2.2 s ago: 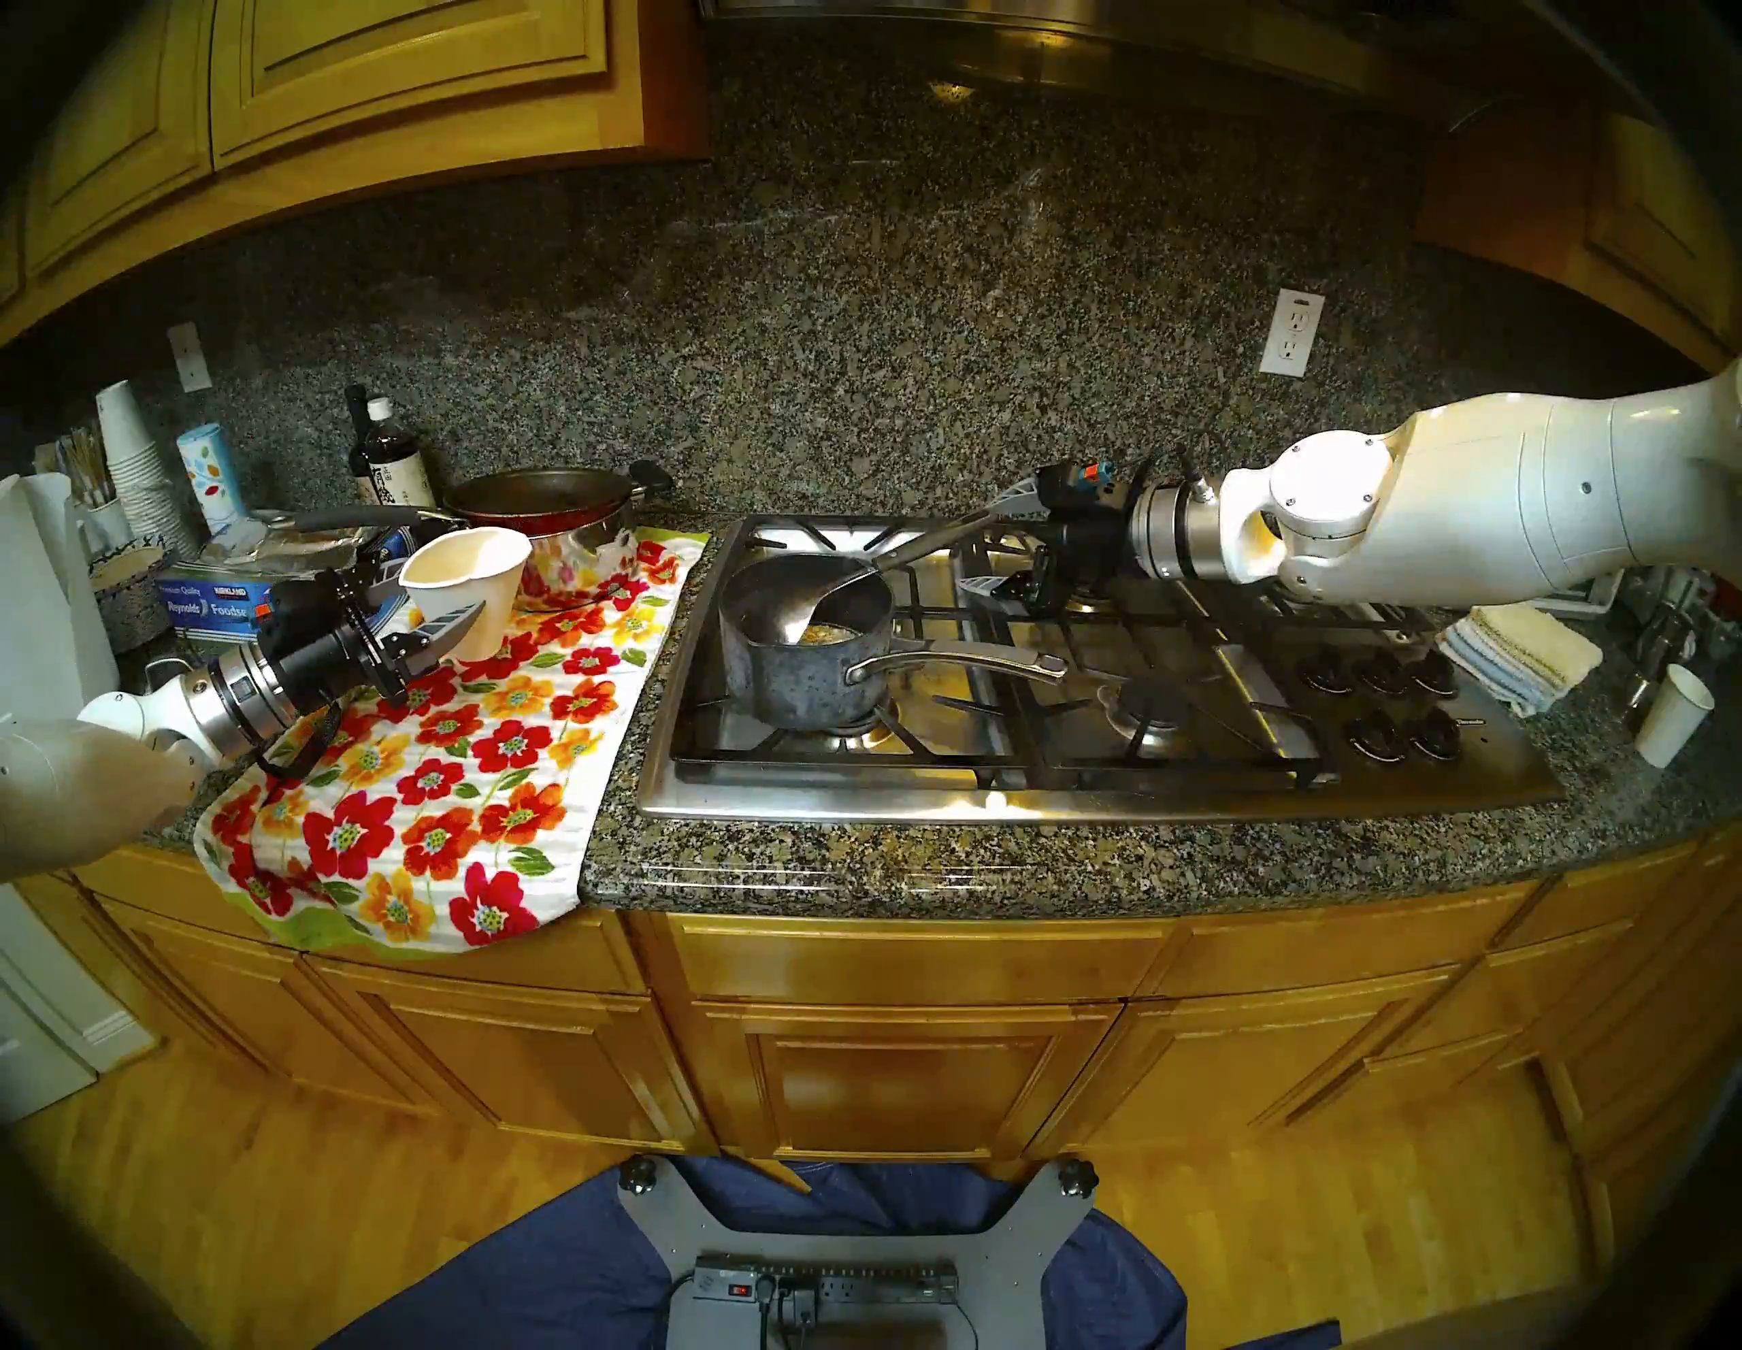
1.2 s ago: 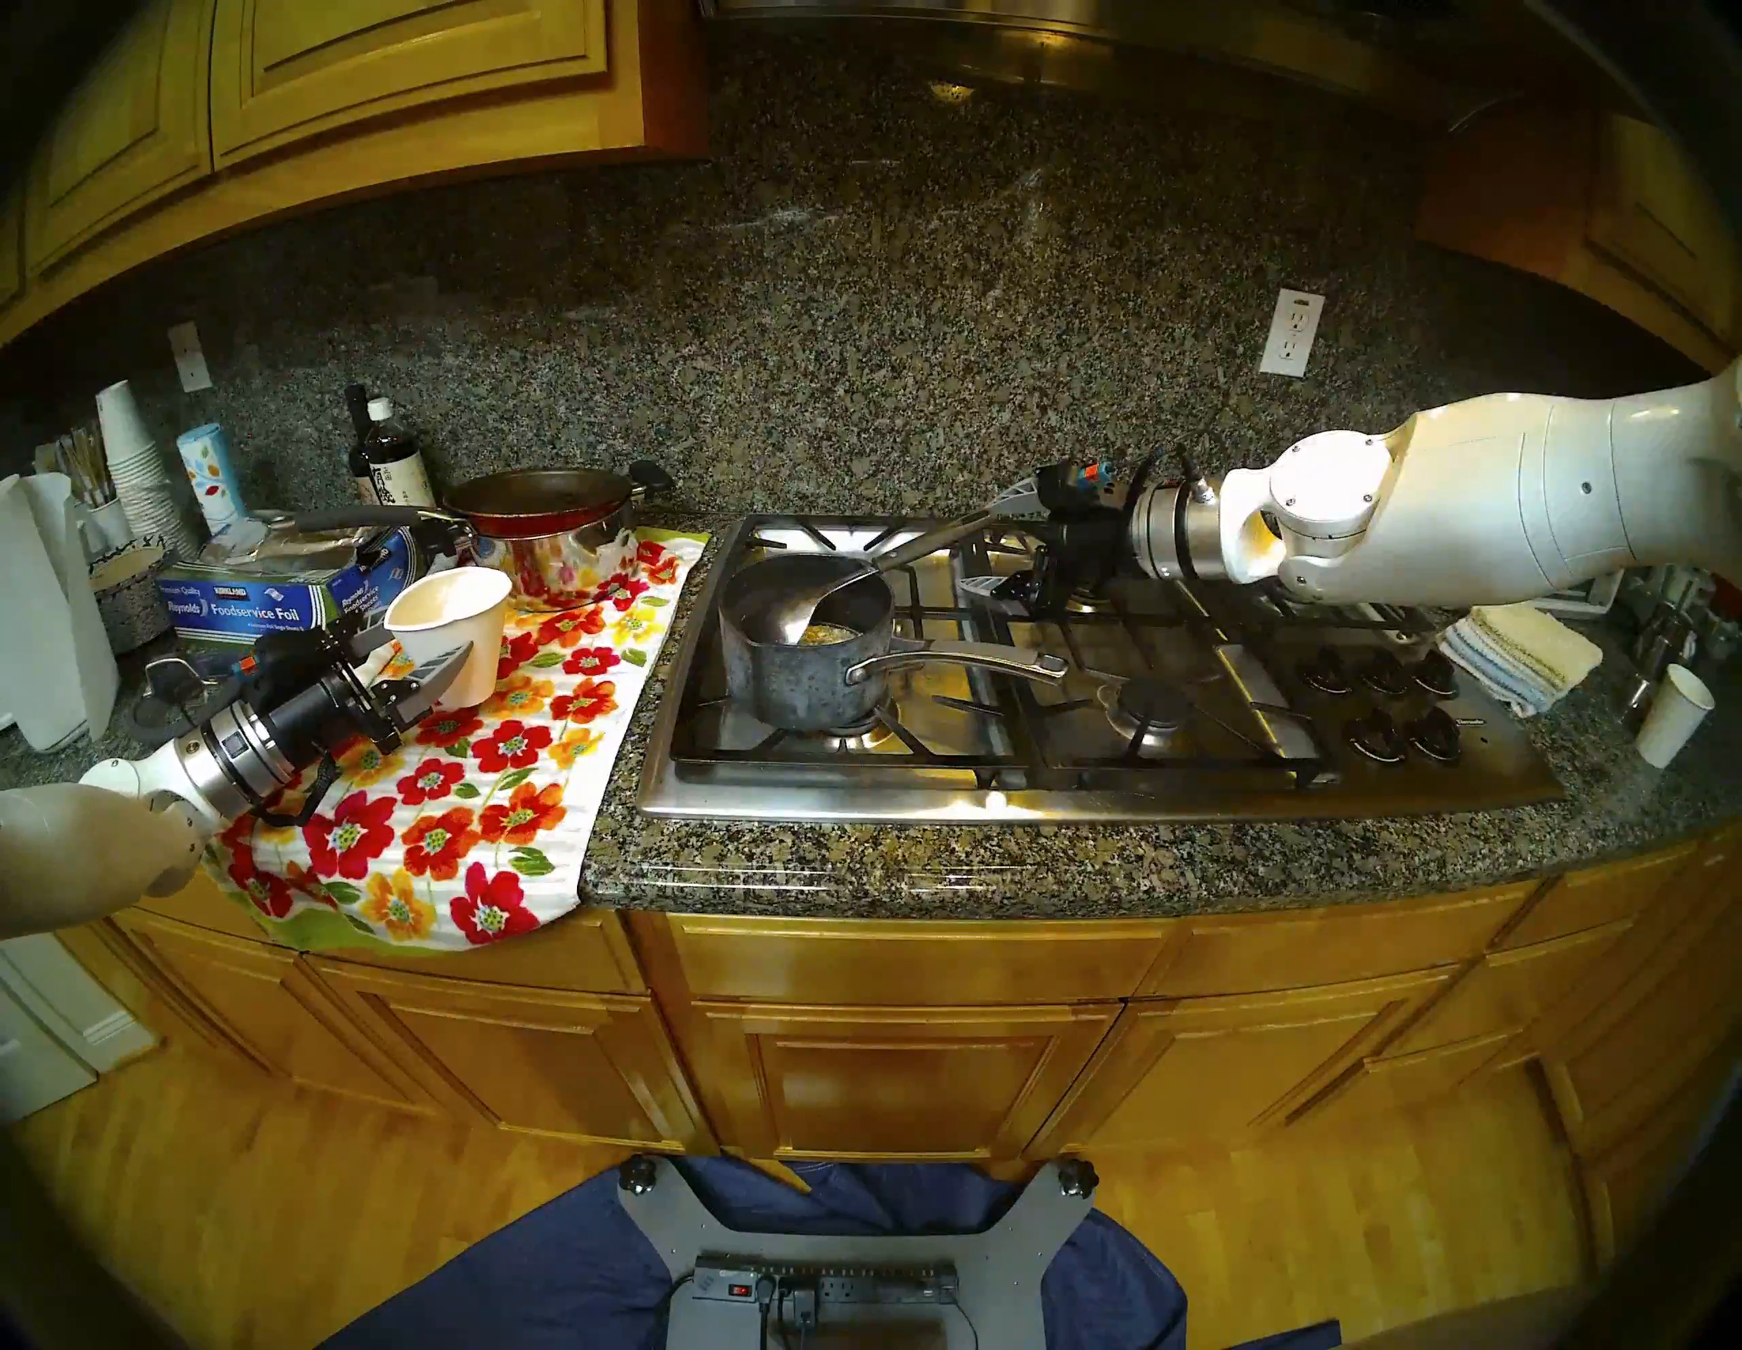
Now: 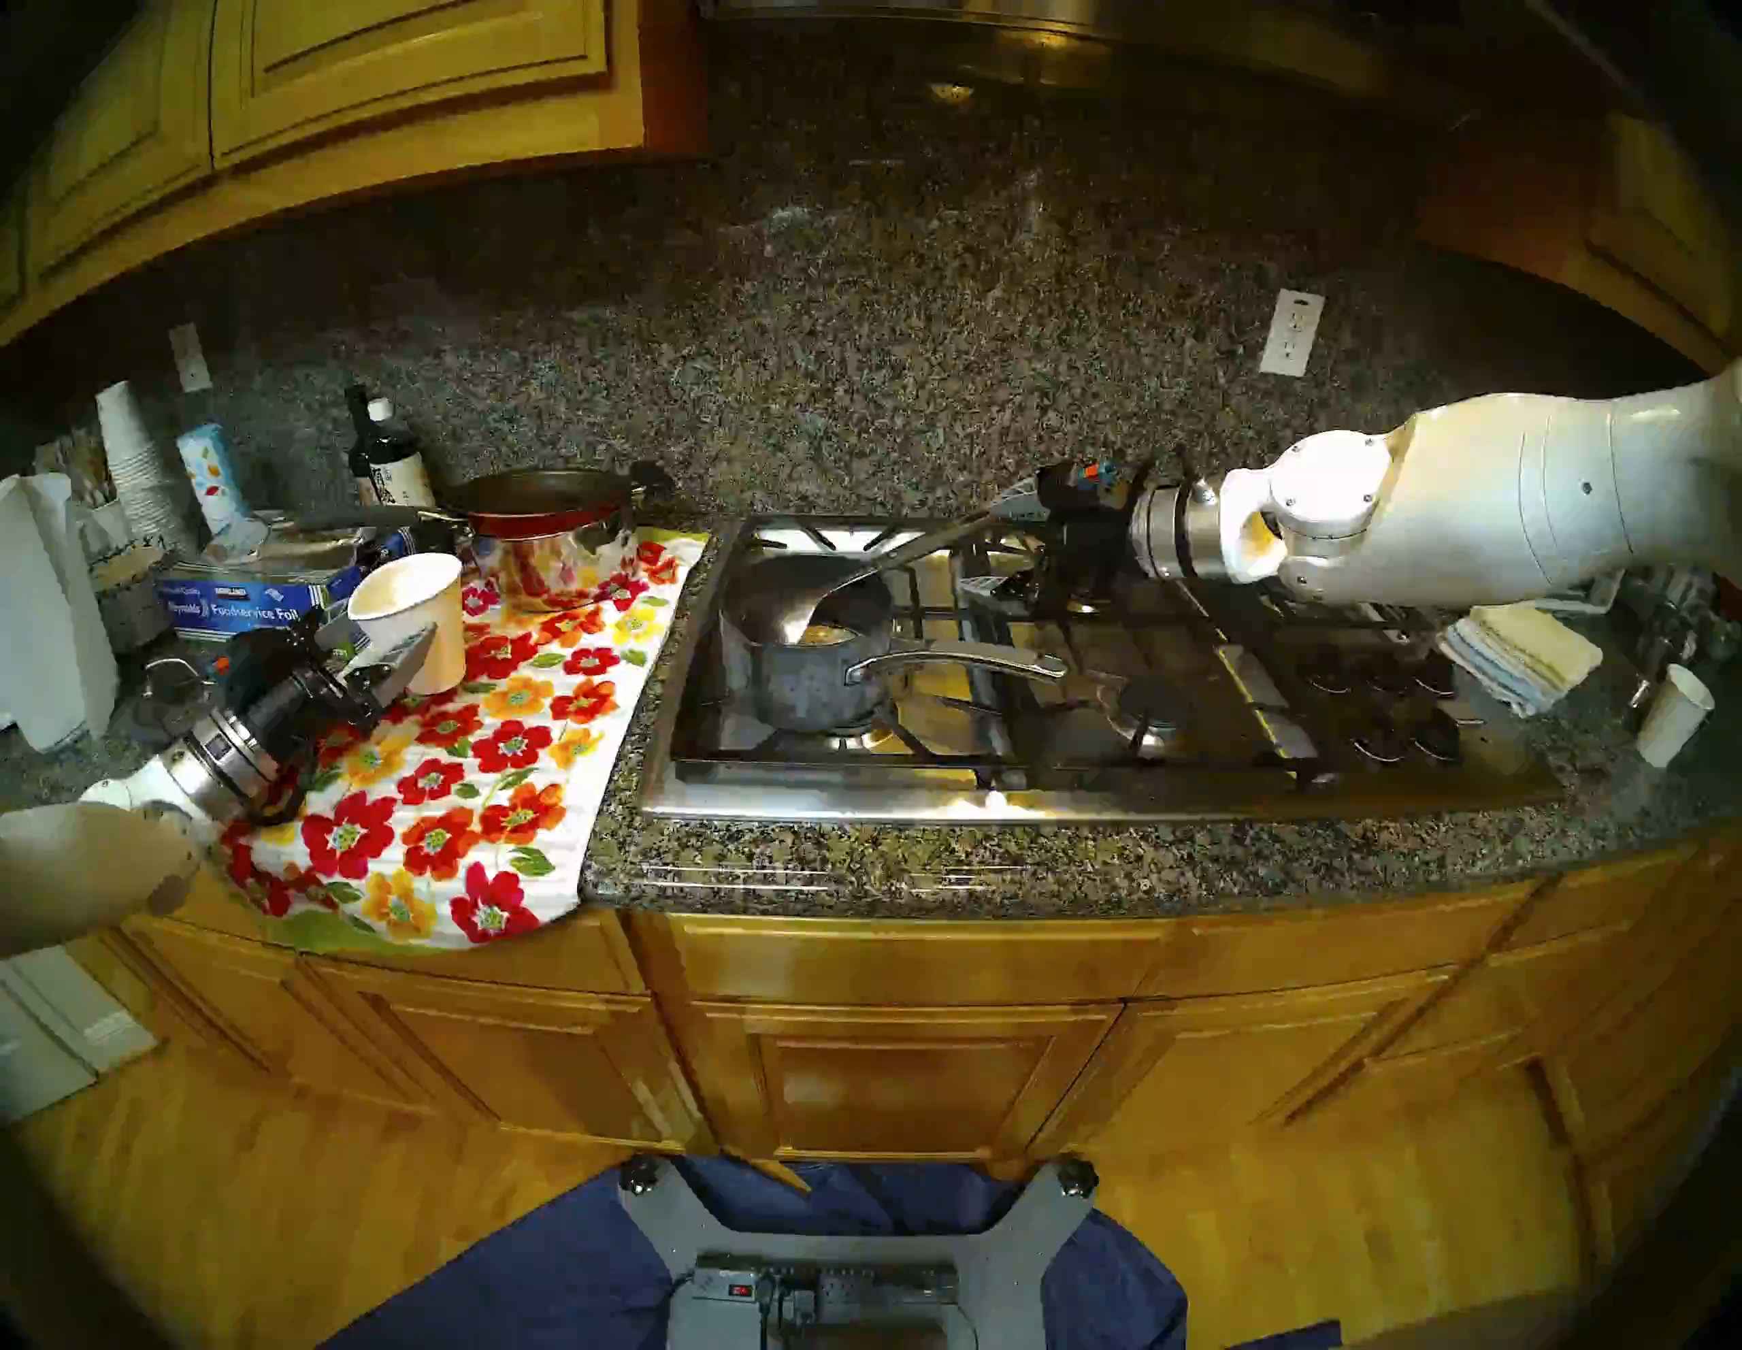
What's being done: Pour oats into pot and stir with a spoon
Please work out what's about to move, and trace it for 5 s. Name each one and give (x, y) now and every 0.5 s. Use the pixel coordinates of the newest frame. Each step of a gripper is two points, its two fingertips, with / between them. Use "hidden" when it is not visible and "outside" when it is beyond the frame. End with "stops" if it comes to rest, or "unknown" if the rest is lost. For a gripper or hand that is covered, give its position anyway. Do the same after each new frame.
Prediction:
white paper cup: (411, 623) (413, 639) (415, 654) (417, 670) stops
robot's left gripper: (357, 618)/(398, 651) (362, 664)/(401, 698) (370, 702)/(411, 740) (366, 701)/(412, 745) (362, 714)/(406, 763) (342, 714)/(386, 765) (330, 714)/(376, 765) (318, 699)/(364, 749) stops

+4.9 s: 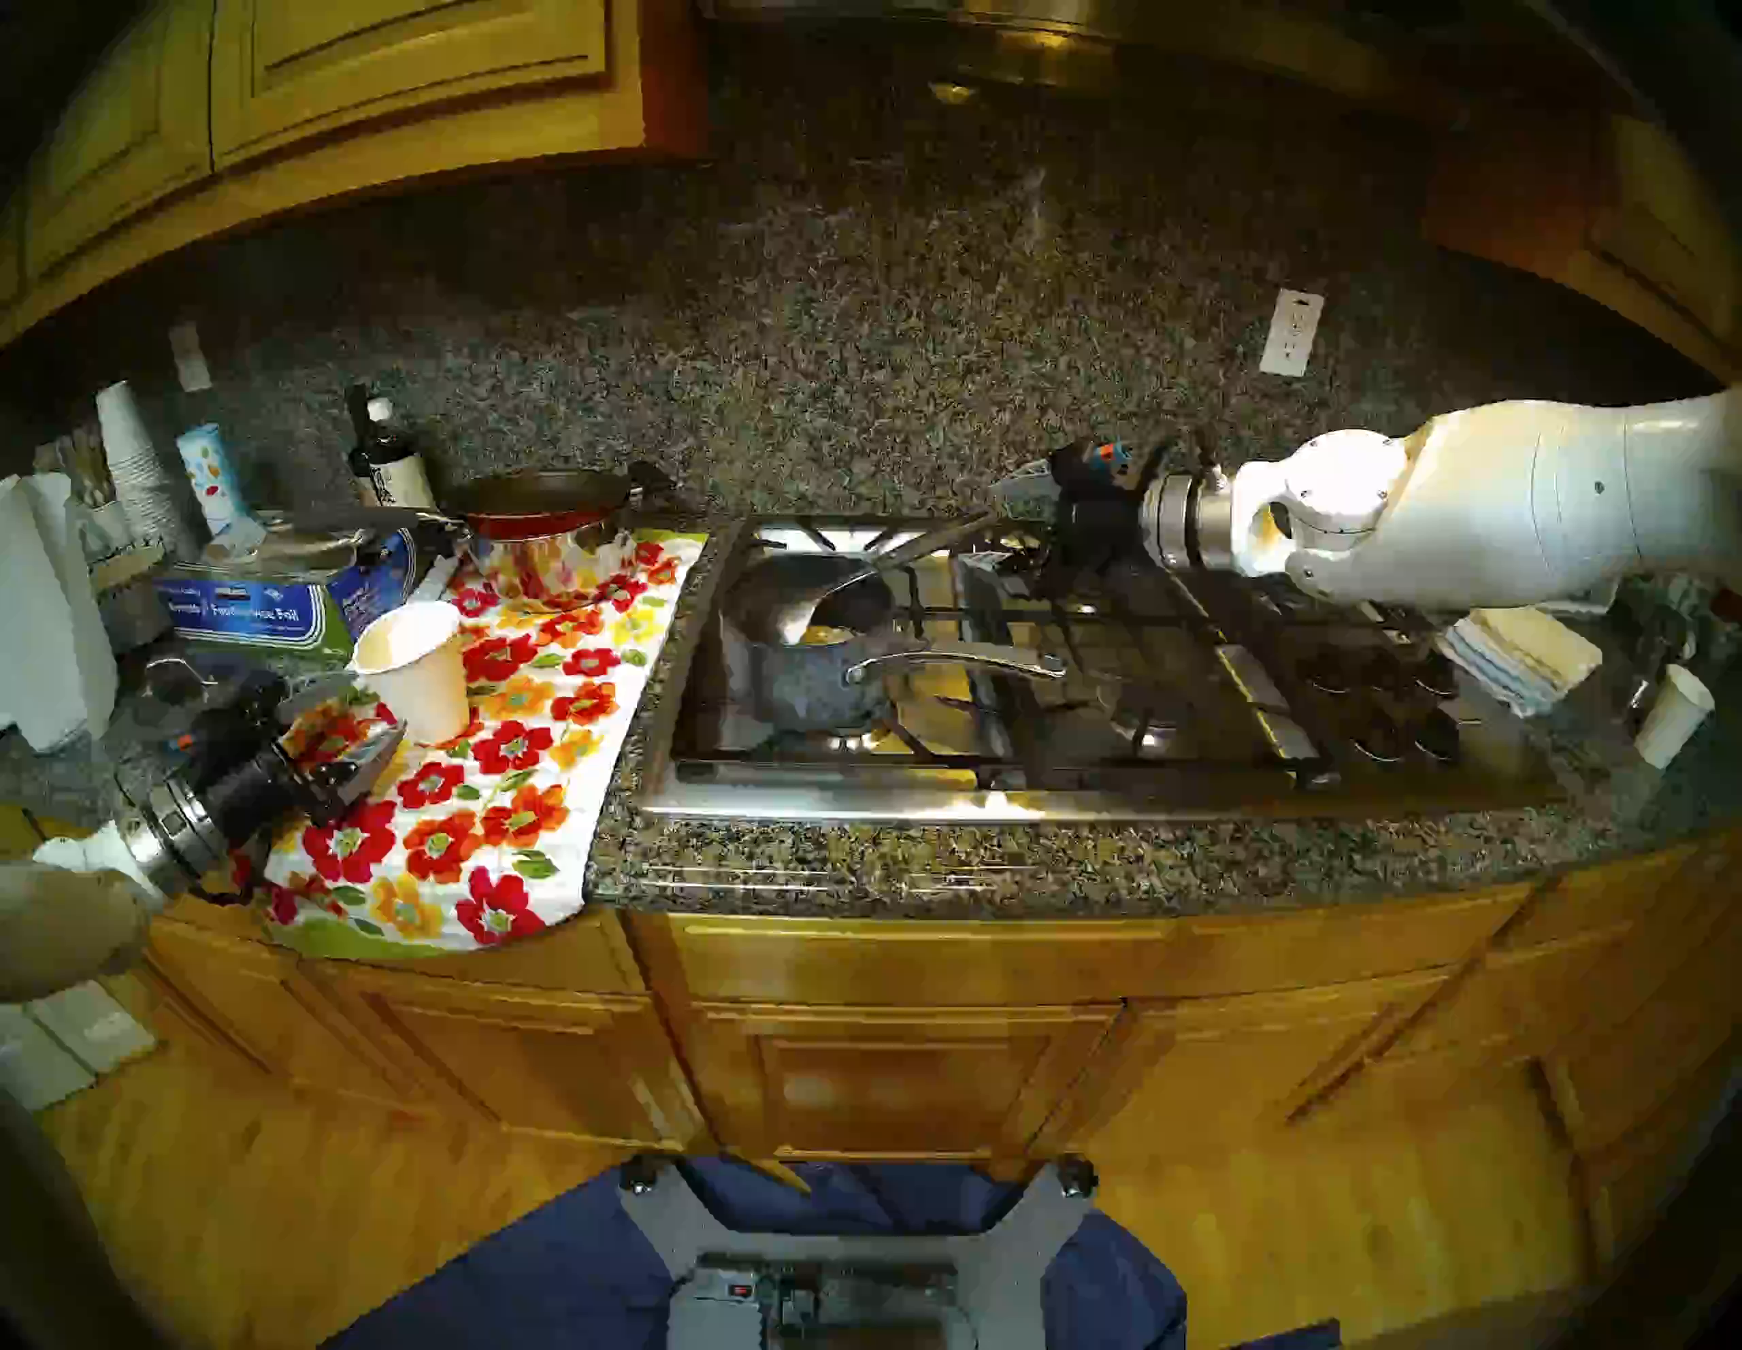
robot's right gripper: (1029, 488)/(998, 555) (1021, 490)/(983, 545) (1033, 463)/(988, 499) (1039, 468)/(993, 479) (1033, 466)/(991, 464) (1038, 481)/(1000, 475) (1031, 480)/(997, 469) (1016, 503)/(987, 487) (1020, 516)/(992, 499) (1009, 527)/(981, 511) (989, 533)/(961, 518)

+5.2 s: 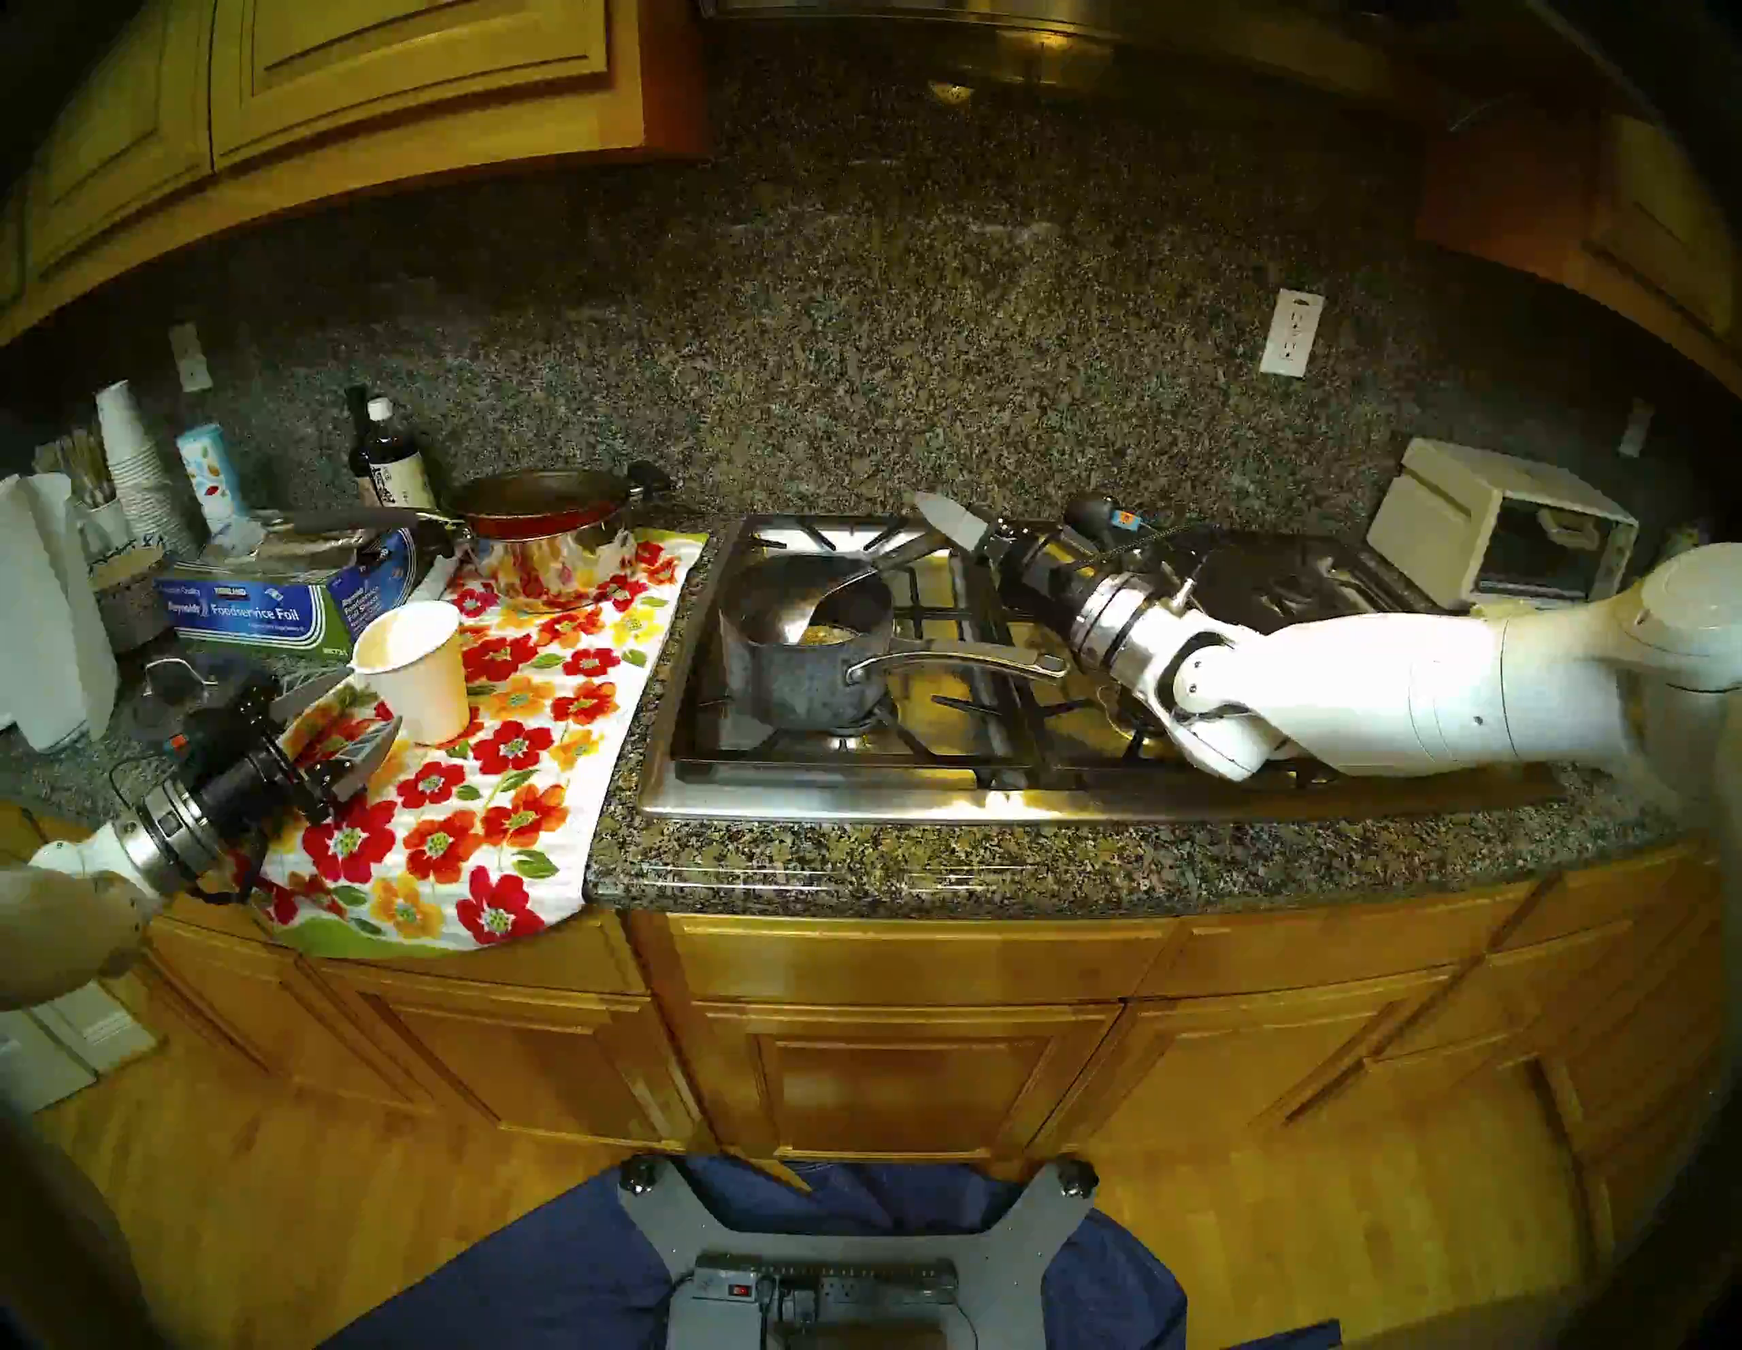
metal spoon with black handle: (874, 569) (871, 568) (868, 566) (852, 558) (837, 550) (820, 551) (803, 558) (855, 583) (840, 576) (825, 570) (821, 569)
dark gray saucepan: (825, 648) (823, 647) (822, 645) (819, 643) (815, 641) (807, 639) (795, 637) stops
robot's right gripper: (981, 533)/(954, 518) (965, 524)/(962, 522) (969, 517)/(966, 517) (954, 491)/(951, 492) (934, 475)/(931, 476) (906, 472)/(903, 473) (897, 478)/(892, 480) (892, 501)/(879, 507) stops

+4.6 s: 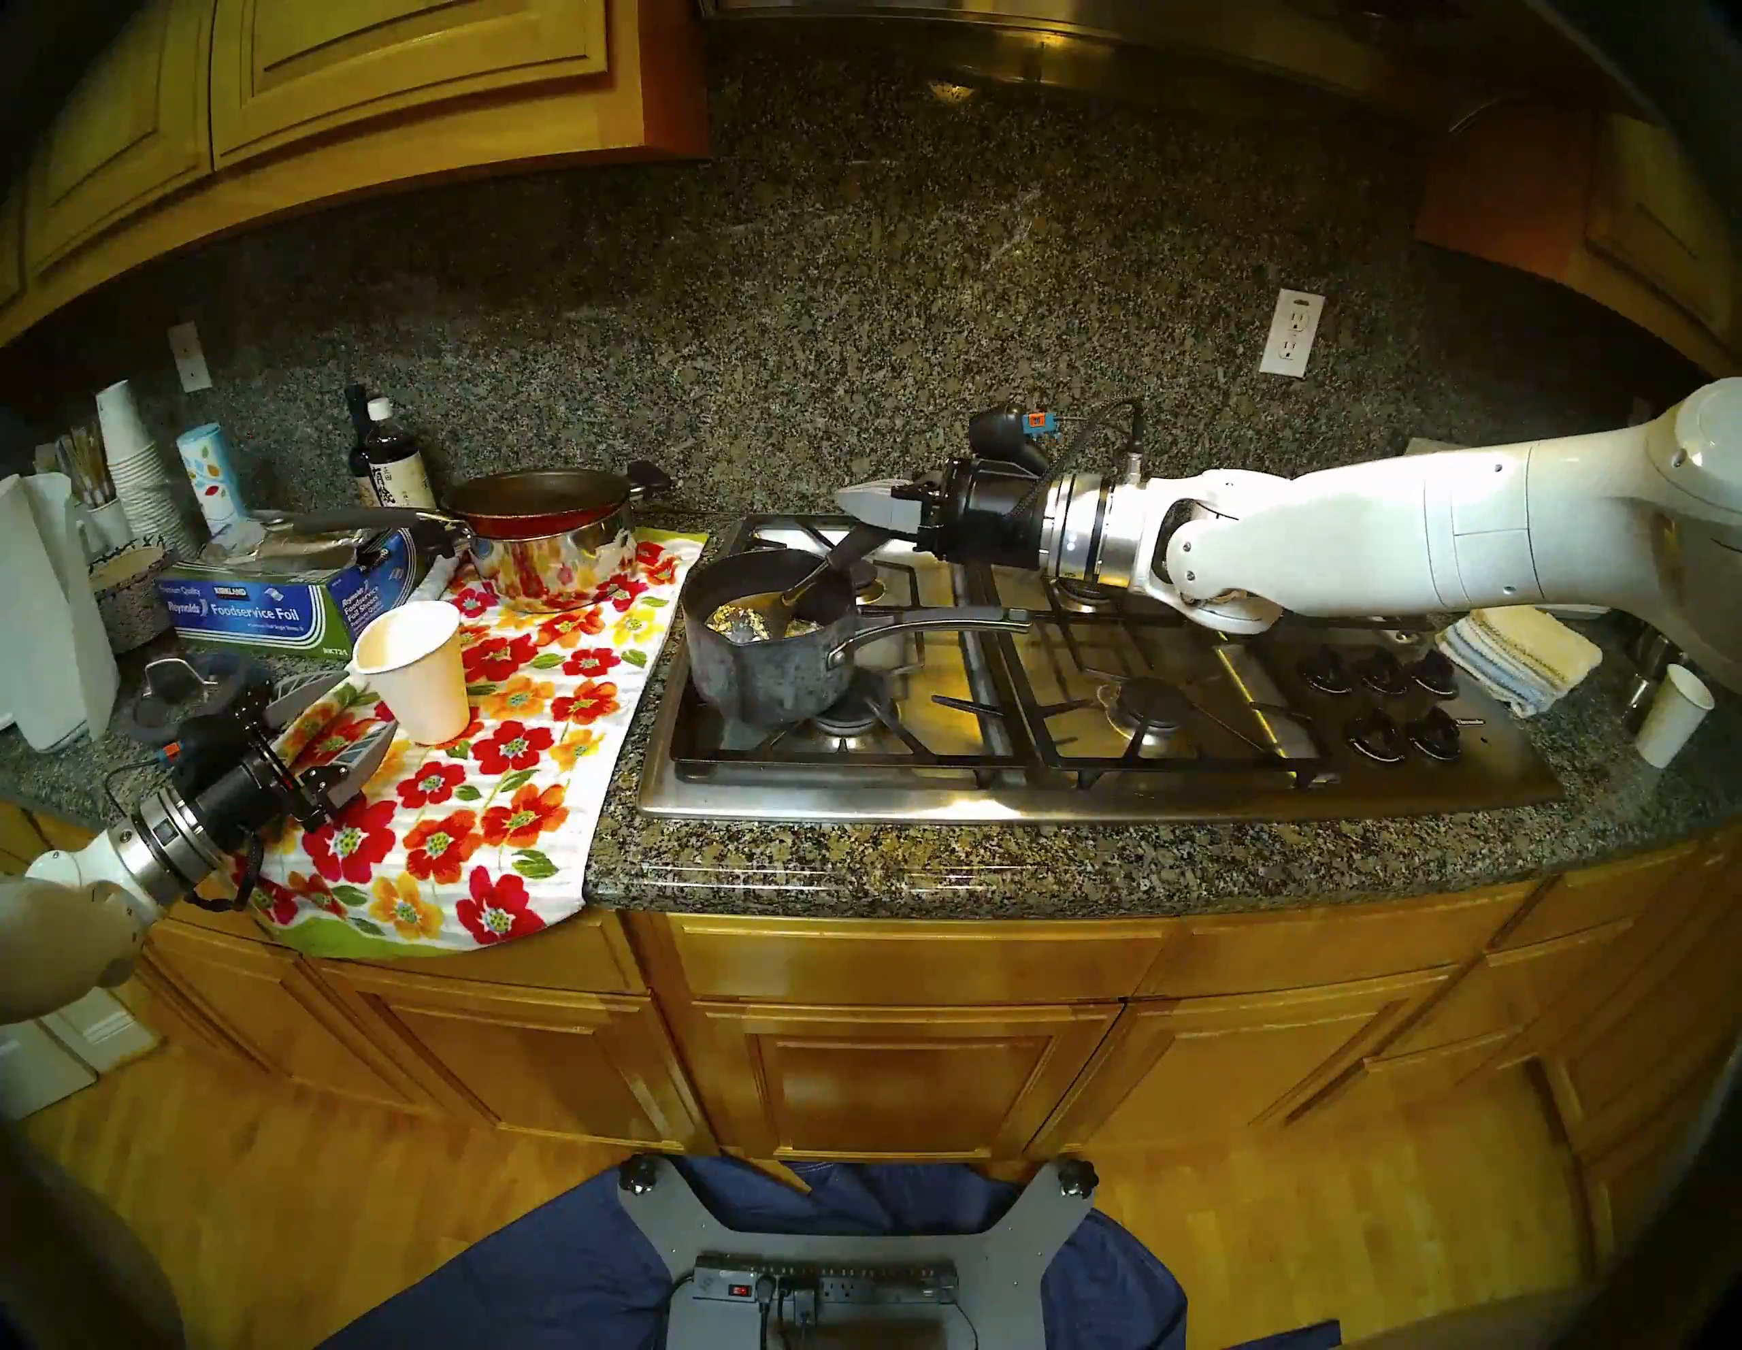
robot's right gripper: (885, 498)/(880, 502) (894, 486)/(890, 493) (892, 463)/(889, 471) (860, 450)/(858, 458) (853, 474)/(853, 483) (922, 468)/(922, 476) (897, 462)/(897, 470) (890, 463)/(891, 471) (930, 453)/(932, 462) (899, 447)/(901, 456) (869, 458)/(872, 467)

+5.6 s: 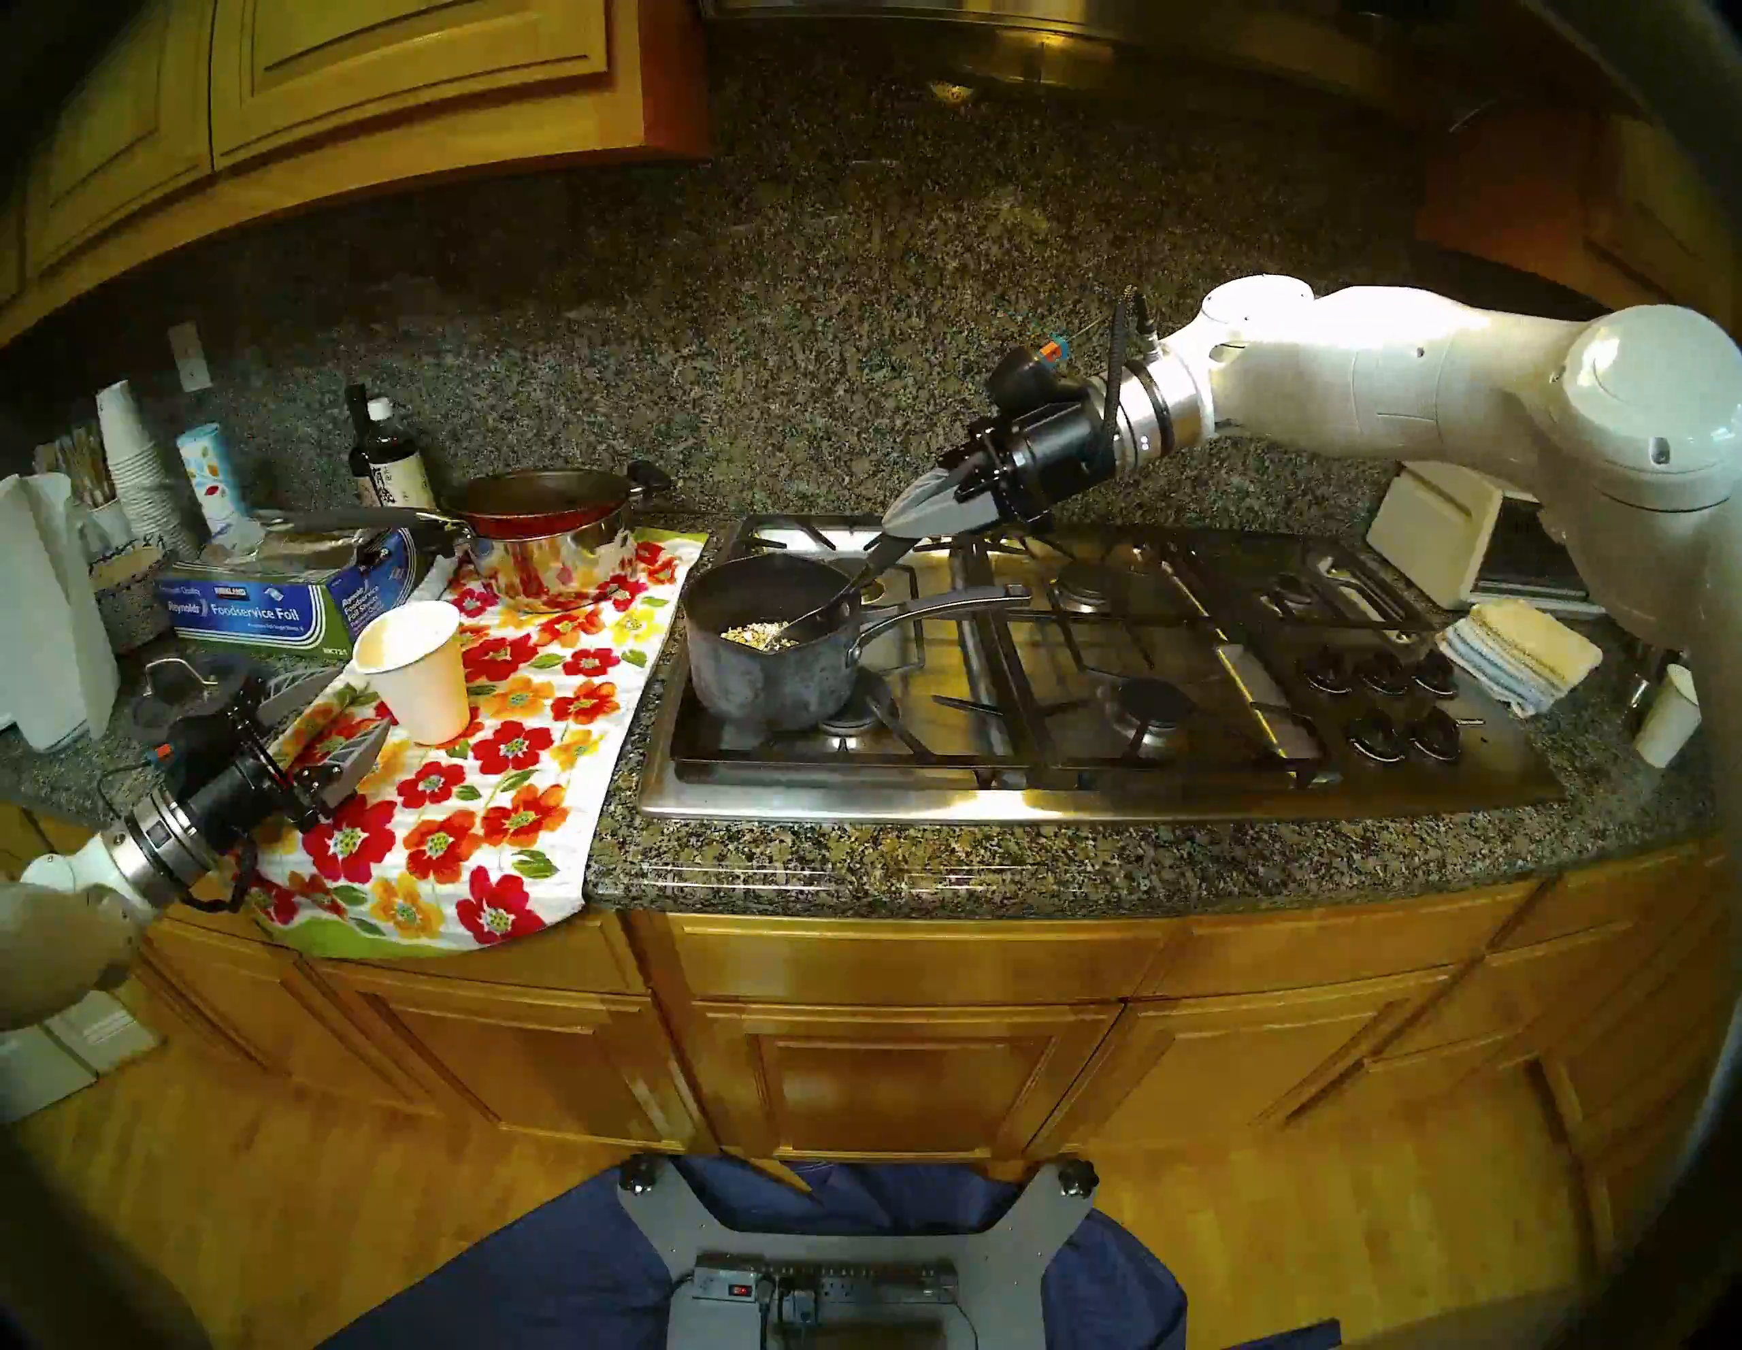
metal spoon with black handle: (852, 580) (844, 566) (808, 561) (822, 577) (812, 571) (802, 564) (792, 558) (817, 577) (866, 580) (835, 575) (807, 572)
robot's right gripper: (932, 500)/(937, 510) (942, 485)/(946, 496) (894, 480)/(897, 491) (899, 494)/(905, 505) (960, 485)/(965, 497) (927, 475)/(931, 487) (880, 468)/(884, 479) (894, 493)/(900, 505) (958, 507)/(964, 519) (942, 490)/(947, 502) (887, 491)/(892, 503)

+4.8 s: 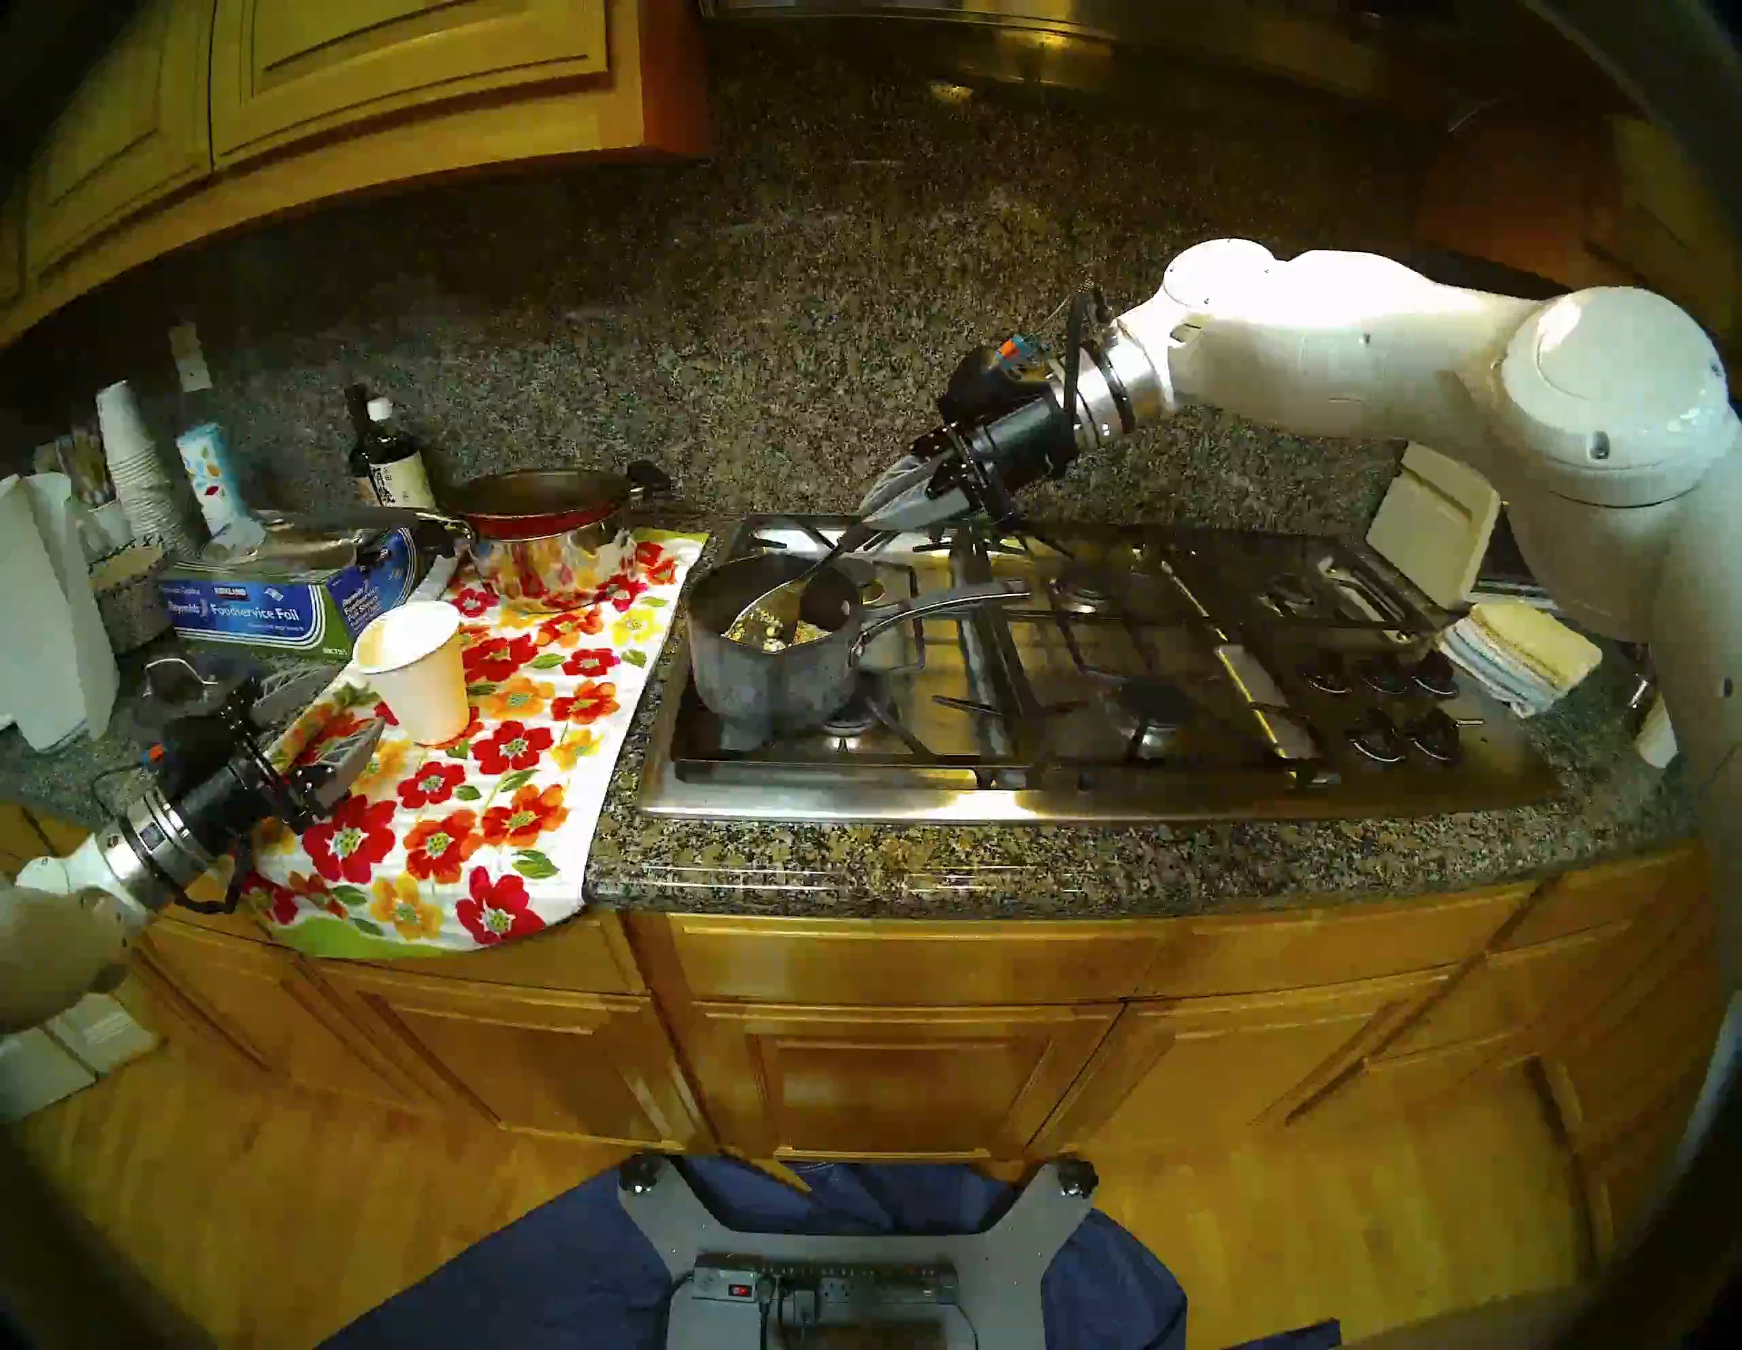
metal spoon with black handle: (817, 572) (792, 572) (827, 588) (852, 588) (823, 567) (817, 557) (814, 546) (811, 540) (831, 564) (857, 579) (868, 585)
robot's right gripper: (910, 489)/(915, 501) (876, 498)/(882, 511) (923, 521)/(930, 534) (976, 541)/(982, 553) (933, 526)/(938, 539) (907, 502)/(913, 516) (928, 487)/(935, 501) (905, 472)/(913, 486) (907, 511)/(917, 525) (950, 531)/(960, 545) (962, 537)/(971, 551)

